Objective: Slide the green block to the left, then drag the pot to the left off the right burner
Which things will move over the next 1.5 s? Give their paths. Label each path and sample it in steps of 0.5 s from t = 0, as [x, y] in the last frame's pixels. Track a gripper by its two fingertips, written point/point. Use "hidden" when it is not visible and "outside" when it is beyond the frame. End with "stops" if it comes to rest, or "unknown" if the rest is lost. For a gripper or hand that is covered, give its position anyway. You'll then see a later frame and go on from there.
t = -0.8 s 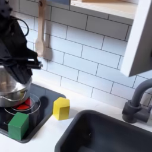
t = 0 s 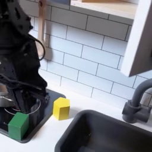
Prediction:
gripper: [33, 106]/[33, 106] [33, 122]/[33, 122] [29, 135]/[30, 135] [22, 131]/[37, 140]

